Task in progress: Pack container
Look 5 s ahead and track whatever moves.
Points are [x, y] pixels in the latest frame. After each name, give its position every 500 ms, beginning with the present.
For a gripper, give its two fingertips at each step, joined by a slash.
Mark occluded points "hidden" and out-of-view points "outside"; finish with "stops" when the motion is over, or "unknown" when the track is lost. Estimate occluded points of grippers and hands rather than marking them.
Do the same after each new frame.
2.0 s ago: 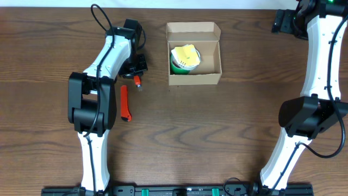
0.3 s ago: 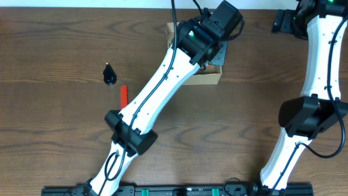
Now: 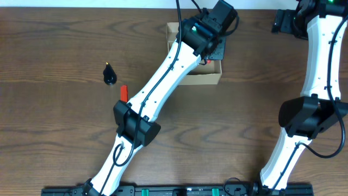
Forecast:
small red stapler: [208, 57] [207, 65] stops
robot's left gripper: [207, 49]/[210, 50] [207, 63]/[210, 63] [206, 65]/[210, 65] [206, 64]/[211, 65] [182, 47]/[192, 49] [125, 31]/[132, 31] [87, 61]/[97, 61] [98, 76]/[115, 73] [101, 71]/[121, 67] [101, 79]/[120, 73] [100, 83]/[119, 77]

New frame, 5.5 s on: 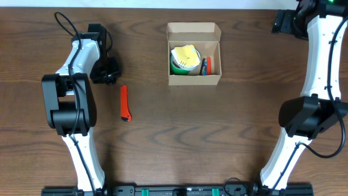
black correction tape dispenser: [109, 75] [111, 77] [110, 69] [137, 51] hidden hidden hidden [211, 65] [210, 66] [207, 66] [204, 67]
robot's left gripper: [104, 82]/[116, 78] [105, 82]/[115, 79] [106, 79]/[116, 76] [128, 51]/[140, 51] [189, 53]/[201, 55] [198, 55]/[209, 56] [206, 68]/[217, 68] [210, 67]/[220, 67] [208, 69]/[218, 70] [206, 67]/[216, 68] [199, 66]/[209, 67]

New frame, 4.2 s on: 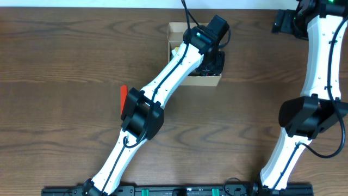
robot's left gripper: [208, 69]/[218, 70] [199, 65]/[209, 66] [199, 66]/[209, 67] [200, 67]/[214, 70] [195, 54]/[208, 57] [166, 45]/[178, 49] [107, 70]/[123, 71] [107, 91]/[125, 89] [112, 103]/[128, 102] [116, 107]/[130, 107] [118, 109]/[134, 109]

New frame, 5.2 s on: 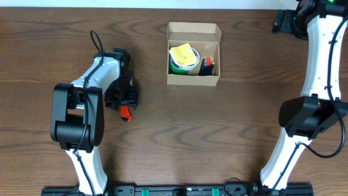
orange utility knife: [125, 103] [125, 103] [125, 103] [125, 103] [125, 103] [130, 91] [141, 67] [159, 52] [184, 56] [189, 62] [191, 71]
robot's left gripper: [118, 109]/[134, 109] [121, 99]/[134, 99] [118, 104]/[131, 104] [120, 104]/[129, 104] [122, 104]/[126, 104] [121, 94]/[125, 94] [118, 62]/[122, 62] [166, 50]/[171, 51] [179, 52]/[182, 55] [191, 52]/[192, 56] [190, 67]/[190, 71]

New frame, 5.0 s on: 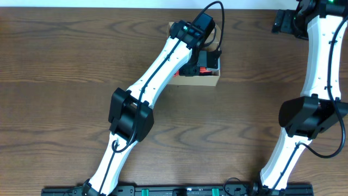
robot's left gripper: [190, 67]/[190, 71] [190, 65]/[190, 69] [189, 65]/[188, 69] [194, 69]/[194, 73] [197, 62]/[196, 79] [192, 44]/[196, 64] [126, 14]/[147, 27] [84, 44]/[115, 46] [93, 40]/[93, 40] [112, 27]/[113, 27] [130, 23]/[130, 23]
robot's right gripper: [277, 28]/[306, 35] [277, 28]/[306, 35] [277, 28]/[306, 35] [277, 28]/[306, 35] [277, 28]/[306, 35] [277, 28]/[306, 35] [277, 28]/[306, 35] [273, 27]/[302, 34] [273, 28]/[273, 28] [258, 28]/[258, 28] [236, 48]/[236, 48]

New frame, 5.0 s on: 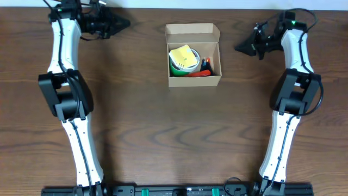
cardboard box with hinged lid: [194, 56] [194, 56] [194, 55] [194, 54] [194, 51] [194, 46] [193, 48] [193, 56] [193, 61] [193, 64] [192, 65]
robot's left gripper: [130, 23]/[130, 23] [141, 38]/[141, 38] [154, 41]/[154, 40] [159, 40]/[159, 39] [167, 36]/[167, 35] [170, 17]/[170, 17] [171, 15]/[171, 14] [171, 10]/[171, 10] [173, 1]/[173, 1] outside outside
robot's right gripper: [236, 48]/[236, 48] [226, 41]/[226, 41] [213, 40]/[213, 40] [213, 40]/[213, 40] [212, 38]/[212, 38] [210, 34]/[210, 34] [211, 27]/[211, 27] [214, 24]/[214, 24] [208, 33]/[208, 33] [211, 21]/[211, 21] [221, 11]/[221, 11]

